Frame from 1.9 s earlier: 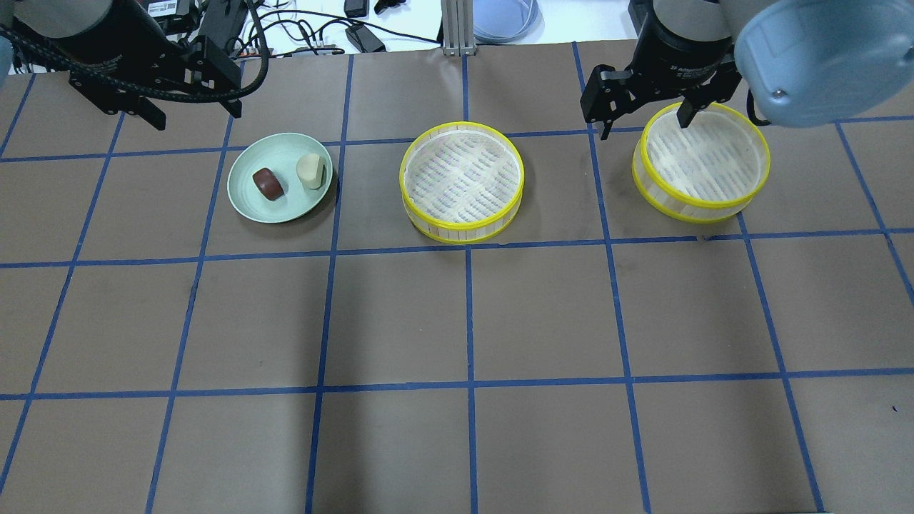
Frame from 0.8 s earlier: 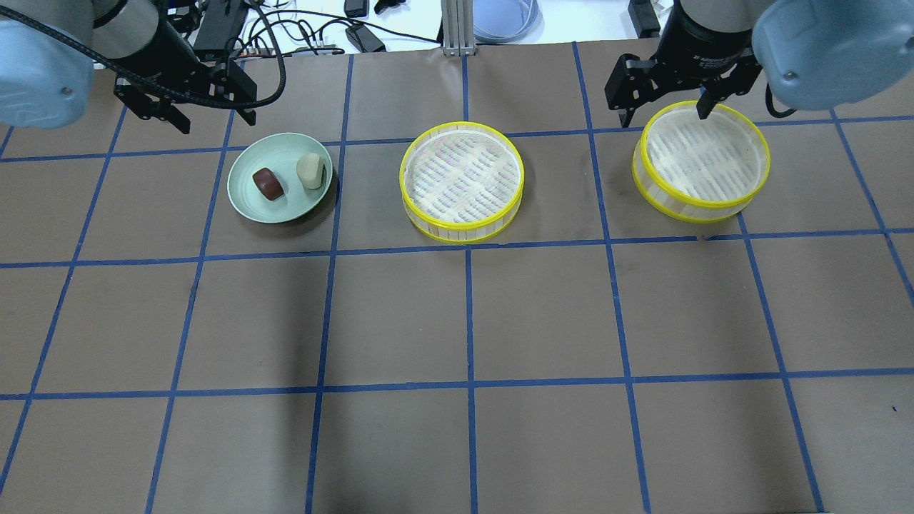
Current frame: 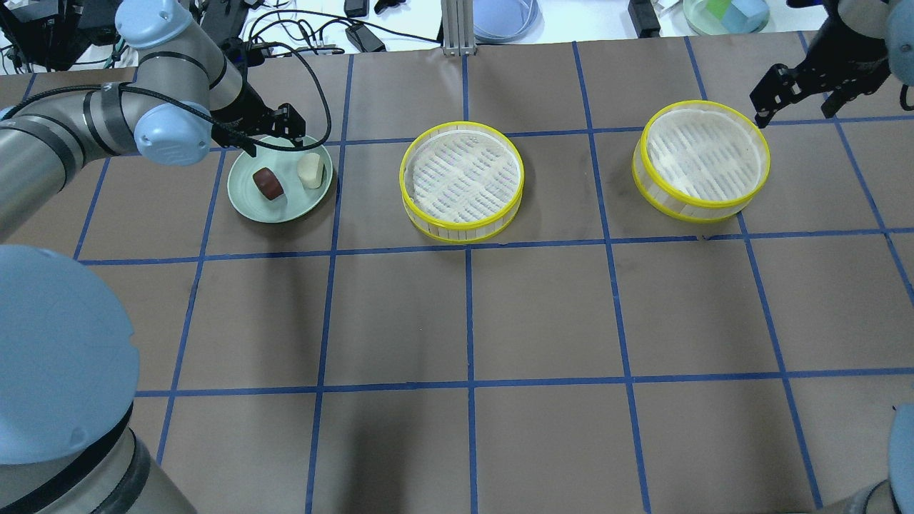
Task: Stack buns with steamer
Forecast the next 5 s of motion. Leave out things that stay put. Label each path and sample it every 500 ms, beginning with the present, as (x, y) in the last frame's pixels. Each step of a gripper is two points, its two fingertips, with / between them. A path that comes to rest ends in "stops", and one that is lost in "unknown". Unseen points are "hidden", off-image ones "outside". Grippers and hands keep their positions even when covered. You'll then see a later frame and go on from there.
white bun: (310, 170) (310, 170) (307, 163) (305, 138) (368, 121) (410, 131) (444, 177) (437, 180) (443, 181) hidden hidden
yellow-rimmed steamer basket: (701, 161) (701, 161) (701, 161) (701, 161) (701, 161) (701, 161) (708, 164) (707, 157) (665, 136) (574, 140) (484, 144)
robot's left gripper: (257, 154)/(301, 147) (284, 171)/(312, 165) (300, 169)/(303, 168) (294, 132)/(296, 131) (363, 117)/(365, 116) (418, 145)/(420, 144) (405, 167)/(434, 153) (356, 148)/(400, 125) (253, 141)/(301, 125) (231, 170)/(277, 152) (240, 190)/(282, 170)
robot's right gripper: (760, 122)/(822, 113) (782, 136)/(836, 127) (762, 141)/(808, 136) (748, 145)/(789, 141) (749, 151)/(780, 148) (754, 153)/(771, 152) (761, 153)/(766, 153) (767, 144)/(771, 143) (731, 125)/(736, 124) (635, 121)/(640, 121) (552, 143)/(557, 143)

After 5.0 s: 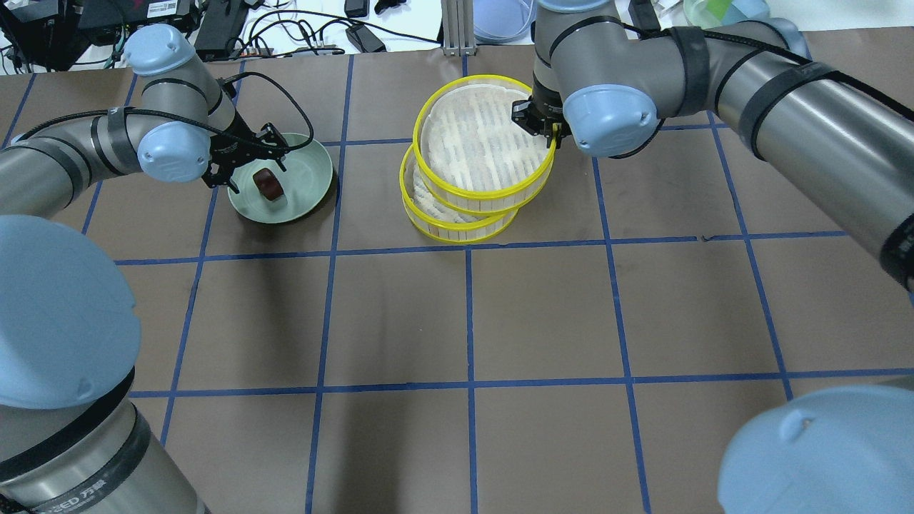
brown bun: (267, 183) (267, 183) (258, 171) (249, 144) (247, 106) (269, 113) (280, 125) (294, 126) (309, 128) (327, 133) (353, 140)
yellow-rimmed steamer basket: (484, 144) (471, 151) (463, 157) stops
robot's left gripper: (240, 190)/(282, 170) (250, 194)/(280, 180) (256, 174)/(263, 171) (245, 126)/(251, 123) (243, 104)/(248, 101) (266, 112)/(271, 109) (279, 124)/(284, 122) (283, 123)/(288, 120) (306, 124)/(311, 122) (326, 131)/(331, 128) (351, 141)/(355, 137)
robot's right gripper: (553, 142)/(559, 142) (532, 157)/(537, 157) (528, 159)/(533, 160) (526, 159)/(531, 159) (519, 163)/(524, 163) (518, 161)/(523, 162) (521, 162)/(526, 162) (524, 164)/(529, 164) (521, 164)/(528, 165) (504, 151)/(544, 156) (543, 122)/(602, 125)

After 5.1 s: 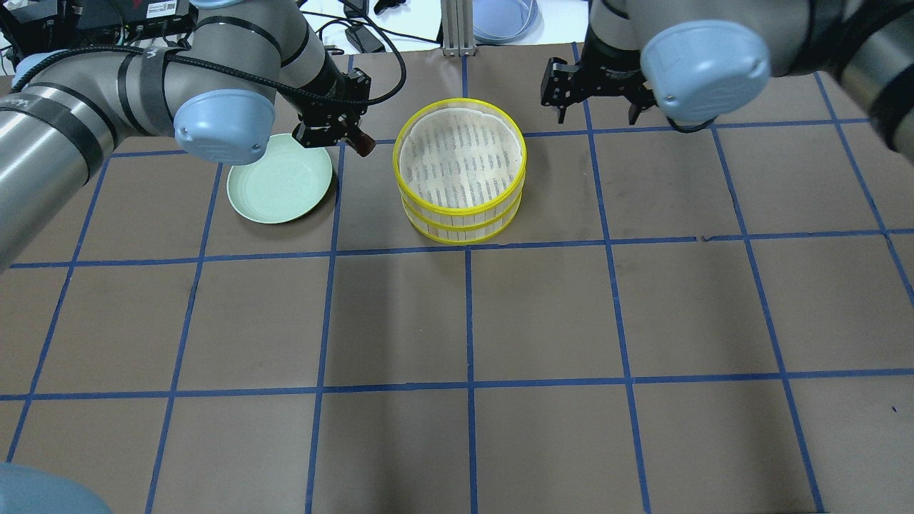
brown bun: (360, 141) (397, 142) (429, 144) (443, 136) (449, 136) (454, 161) stops
robot's left gripper: (356, 141)/(360, 137) (389, 137)/(392, 132) (431, 151)/(434, 146) (424, 163)/(448, 130) (414, 163)/(450, 120) (358, 155)/(405, 124) (257, 138)/(318, 124) (207, 134)/(271, 117) (206, 151)/(271, 136) (195, 159)/(263, 148) (196, 161)/(264, 151)
robot's right gripper: (564, 119)/(628, 121) (614, 142)/(690, 135) (621, 143)/(696, 136) (610, 138)/(683, 134) (610, 144)/(683, 139) stops

